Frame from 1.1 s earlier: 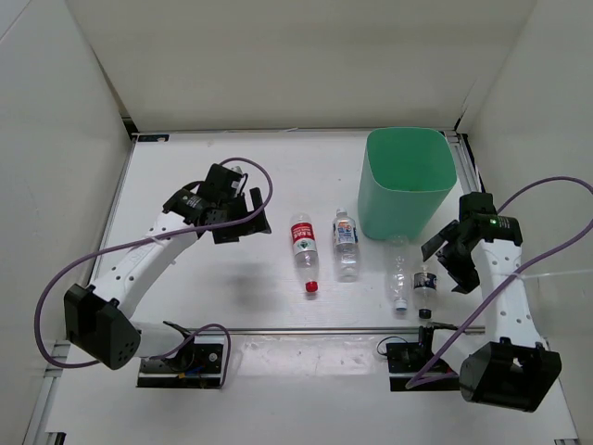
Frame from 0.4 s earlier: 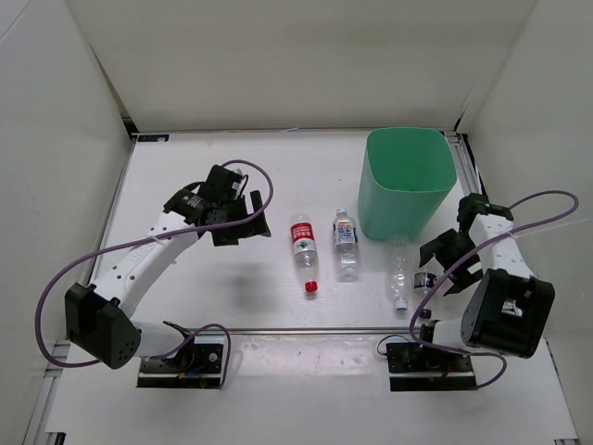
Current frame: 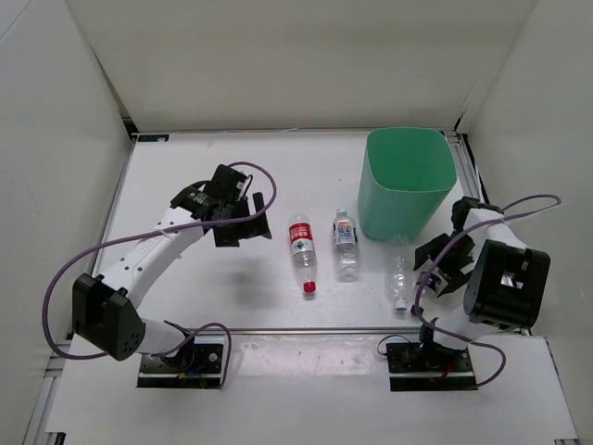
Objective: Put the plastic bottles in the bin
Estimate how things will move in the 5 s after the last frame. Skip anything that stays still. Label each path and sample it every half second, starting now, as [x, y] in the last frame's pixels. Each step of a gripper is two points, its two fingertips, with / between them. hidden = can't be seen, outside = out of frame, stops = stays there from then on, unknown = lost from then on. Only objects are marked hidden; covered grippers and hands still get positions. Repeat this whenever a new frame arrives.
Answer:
red-label bottle with red cap: [303, 252] [302, 252] [303, 252] [303, 252] [302, 252] [303, 252] [310, 194] [342, 136] [387, 145] [405, 182] [405, 182]
small bottle with black cap: [430, 286] [429, 285] [447, 217] [434, 156] [398, 195] hidden hidden hidden hidden hidden hidden
robot's left gripper: [239, 244]/[270, 236] [241, 241]/[271, 233] [248, 235]/[277, 226] [264, 216]/[292, 206] [274, 221]/[302, 212] [290, 235]/[313, 228] [293, 190]/[307, 185] [322, 71]/[335, 64] [367, 122]/[395, 116] [279, 145]/[311, 141] [250, 198]/[283, 198]
robot's right gripper: [418, 272]/[440, 296] [424, 284]/[437, 300] [446, 200]/[459, 220] [412, 139]/[437, 161] [420, 145]/[455, 167] [417, 160]/[452, 182] [423, 165]/[457, 187] [423, 188]/[455, 213] [416, 212]/[449, 234] [402, 263]/[434, 280] [398, 268]/[426, 283]

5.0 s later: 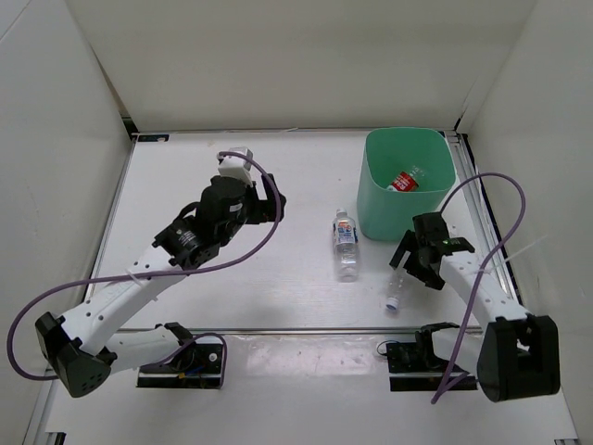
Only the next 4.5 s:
blue-label bottle with white cap: [346, 246] [346, 246] [346, 246] [346, 246] [346, 246] [345, 247] [340, 247] [336, 162] [387, 121] [400, 157]
clear unlabelled bottle: [399, 274] [410, 263] [413, 211] [411, 172] hidden hidden hidden hidden hidden hidden
robot's left gripper: [250, 197]/[283, 197] [237, 201]/[271, 199] [238, 210]/[270, 205] [269, 210]/[296, 205] [319, 240]/[345, 238] [329, 241]/[353, 236] [324, 254]/[339, 250] [321, 153]/[339, 151] [373, 120]/[390, 121] [357, 132]/[388, 139]
robot's right gripper: [397, 268]/[426, 283] [402, 268]/[417, 278] [451, 123]/[469, 136] [413, 139]/[446, 157] [422, 156]/[456, 176] [423, 169]/[459, 186] [420, 178]/[456, 193] [418, 186]/[454, 202] [430, 180]/[467, 198] [445, 184]/[482, 207]

